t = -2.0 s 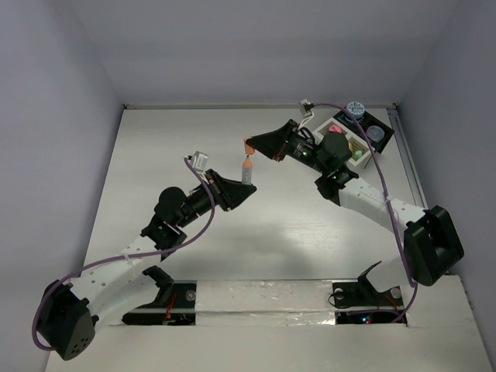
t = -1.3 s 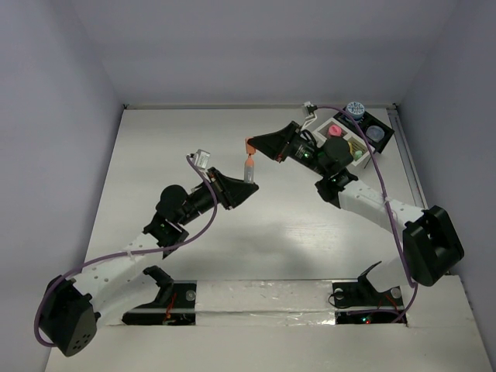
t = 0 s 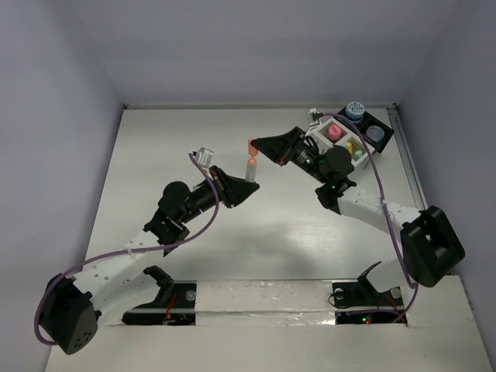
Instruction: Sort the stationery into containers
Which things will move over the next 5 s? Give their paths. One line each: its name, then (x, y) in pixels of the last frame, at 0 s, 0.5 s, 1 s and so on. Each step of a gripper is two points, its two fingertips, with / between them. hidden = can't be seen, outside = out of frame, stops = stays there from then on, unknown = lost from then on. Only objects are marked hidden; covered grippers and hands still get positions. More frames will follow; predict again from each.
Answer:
orange highlighter cap: (253, 146) (252, 151) (252, 159) (250, 167) (248, 173) (245, 180) (251, 179) (241, 144) (238, 153) (247, 167) (257, 174)
grey highlighter body with orange tip: (250, 174) (251, 173) (251, 179) (251, 186) (251, 192) (251, 198) (249, 198) (237, 165) (235, 172) (243, 187) (252, 194)
robot's left gripper: (255, 182)/(257, 183) (257, 180)/(259, 181) (256, 186)/(257, 187) (259, 193)/(260, 194) (254, 197)/(255, 199) (256, 201)/(257, 202) (257, 206)/(259, 207) (237, 139)/(239, 141) (240, 167)/(242, 169) (250, 191)/(251, 193) (256, 194)/(257, 196)
robot's right gripper: (251, 142)/(251, 142) (250, 147)/(250, 147) (249, 156)/(250, 155) (248, 166)/(247, 165) (254, 172)/(253, 170) (248, 178)/(248, 176) (247, 188)/(248, 186) (257, 250)/(257, 250) (259, 213)/(268, 199) (252, 182)/(259, 170) (252, 185)/(254, 170)

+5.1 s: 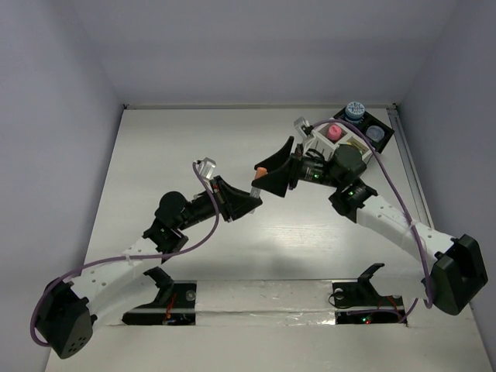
orange highlighter cap: (260, 175) (260, 177) (261, 175) (264, 167) (266, 166) (271, 160) (340, 123) (365, 120) (367, 117) hidden (353, 144)
grey highlighter body with orange tip: (254, 195) (256, 195) (257, 193) (261, 186) (263, 186) (269, 180) (331, 138) hidden hidden hidden hidden
robot's left gripper: (260, 197)/(261, 199) (261, 197)/(262, 198) (264, 194)/(265, 196) (268, 195)/(269, 197) (270, 188)/(272, 190) (265, 186)/(273, 195) (250, 195)/(264, 209) (239, 193)/(256, 208) stops
robot's right gripper: (252, 180)/(254, 166) (250, 170)/(251, 167) (252, 169)/(252, 167) (257, 170)/(259, 166) (252, 180)/(254, 175) (260, 169)/(262, 167) (326, 128)/(330, 129) (358, 124)/(362, 126) (362, 123)/(367, 125) (361, 133)/(367, 134) (356, 124)/(382, 133)

